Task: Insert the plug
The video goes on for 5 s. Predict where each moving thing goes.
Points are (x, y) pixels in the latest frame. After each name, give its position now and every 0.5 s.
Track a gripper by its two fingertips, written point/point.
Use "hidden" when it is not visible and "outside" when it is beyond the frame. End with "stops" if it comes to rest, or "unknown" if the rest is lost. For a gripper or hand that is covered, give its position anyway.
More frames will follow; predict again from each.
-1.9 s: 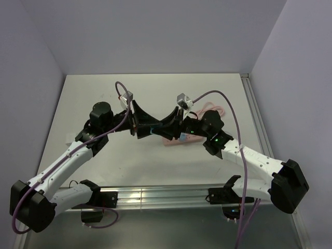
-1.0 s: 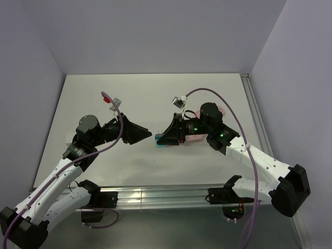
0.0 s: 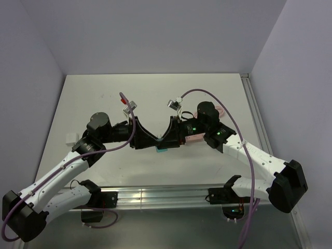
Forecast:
teal plug adapter: (162, 145) (162, 140) (158, 130) (154, 124) (154, 123) (154, 122) (154, 121) (155, 122) (159, 136) (161, 137) (157, 130)
robot's left gripper: (159, 140)/(160, 143) (158, 138)/(159, 139) (152, 125)/(154, 126) (146, 118)/(147, 118) (147, 119)/(148, 118) (148, 120)/(148, 119) (148, 120)/(148, 119) (148, 125)/(155, 126) (152, 134)/(157, 138) (160, 137)/(161, 138) (155, 131)/(155, 129)
robot's right gripper: (157, 146)/(157, 144) (157, 147)/(157, 142) (157, 138)/(159, 133) (158, 126)/(159, 125) (157, 125)/(158, 124) (159, 123)/(160, 122) (155, 121)/(155, 121) (157, 122)/(159, 121) (162, 137)/(162, 135) (163, 141)/(164, 134) (166, 138)/(169, 127)

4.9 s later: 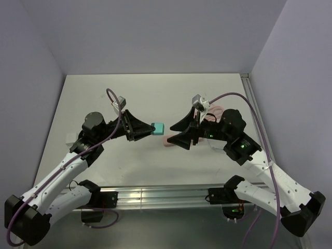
robot's left gripper: (154, 131)/(154, 128) (155, 132)/(155, 129) (154, 134)/(155, 131) (154, 135)/(155, 132) (149, 139)/(153, 129) (136, 141)/(144, 132) (136, 147)/(144, 139) (136, 151)/(143, 143) stops
robot's right gripper: (167, 139)/(169, 128) (163, 139)/(165, 124) (158, 142)/(159, 128) (158, 138)/(160, 129) (158, 134)/(161, 126) (168, 128)/(170, 119) (175, 141)/(175, 133) (177, 140)/(177, 133) stops

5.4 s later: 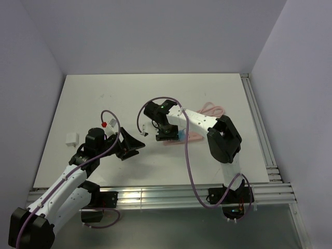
robot's left gripper: (138, 152)/(144, 145) (138, 153)/(144, 146) (138, 154)/(144, 146) (138, 154)/(144, 146) (138, 154)/(143, 147) (138, 155)/(143, 147) (138, 155)/(143, 147) (132, 150)/(138, 143) (102, 146)/(114, 133) (77, 143)/(86, 127) (67, 150)/(72, 136)
robot's right gripper: (177, 140)/(177, 132) (179, 140)/(177, 132) (178, 140)/(177, 133) (177, 140)/(175, 133) (176, 142)/(174, 135) (176, 142)/(175, 135) (175, 148)/(175, 135) (171, 143)/(173, 126) (164, 132)/(176, 118) (166, 135)/(182, 126) (164, 141)/(180, 132)

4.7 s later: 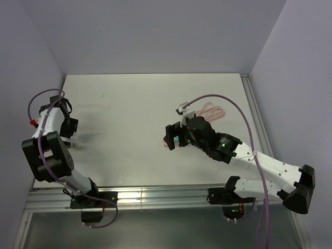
white plug adapter: (72, 140) (72, 140) (72, 140) (86, 118) (128, 124) (128, 116) (129, 115) (145, 122) (154, 130) (156, 136) (152, 130)
robot's left gripper: (69, 148)/(74, 133) (68, 148)/(72, 133) (70, 148)/(74, 136) (81, 126)/(88, 115) (126, 126)/(134, 118) (128, 122)/(131, 110) (132, 123)/(135, 112) (130, 127)/(135, 113) (136, 129)/(140, 126) (151, 133)/(154, 136) (153, 131)/(154, 132)
robot's right gripper: (164, 138)/(180, 130) (164, 141)/(179, 132) (165, 140)/(180, 132) (166, 136)/(182, 129) (153, 128)/(166, 123) (137, 134)/(149, 128) (126, 124)/(138, 119) (138, 128)/(144, 125) (152, 138)/(155, 134) (155, 143)/(157, 140) (156, 142)/(160, 136)

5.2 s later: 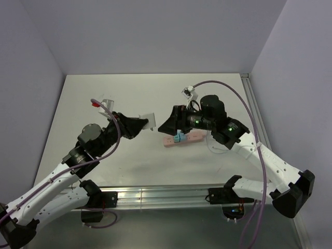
white plug adapter: (147, 121) (145, 113) (155, 117) (160, 115) (161, 112) (159, 110) (159, 109) (162, 108) stops
robot's left gripper: (143, 119)/(146, 119) (142, 110)/(148, 112) (157, 120)/(160, 123) (162, 114)/(164, 117) (163, 111)/(165, 114) (161, 110)/(163, 113) (161, 109)/(163, 112) (163, 108)/(165, 111) (163, 108)/(165, 111) (162, 107)/(164, 110) (128, 98)/(151, 108)
robot's right gripper: (158, 129)/(169, 126) (158, 109)/(170, 113) (152, 101)/(162, 106) (157, 105)/(167, 111) (162, 105)/(169, 111) (161, 104)/(166, 110) (162, 104)/(167, 110) (164, 105)/(169, 112) (162, 103)/(166, 110) (160, 103)/(162, 108) (161, 102)/(165, 105)

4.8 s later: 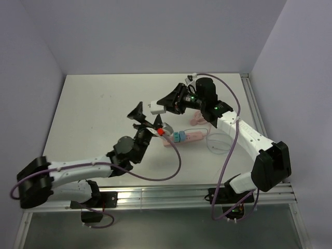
white plug adapter: (158, 107) (168, 111) (167, 123) (166, 137) (168, 143) (168, 141) (169, 139) stops
light blue coiled cable: (218, 142) (218, 142) (218, 142) (218, 142) (218, 144) (214, 152) stops
robot's left gripper: (142, 101)/(159, 113) (108, 100)/(130, 103) (112, 113)/(130, 110) (118, 131)/(132, 124) (120, 134)/(134, 126) (121, 134)/(134, 127) stops
robot's right gripper: (158, 103)/(161, 107) (168, 103)/(173, 104) (163, 124)/(169, 123) (161, 133)/(167, 132) (166, 141)/(172, 139) (166, 138)/(172, 137) (167, 134)/(173, 134) stops

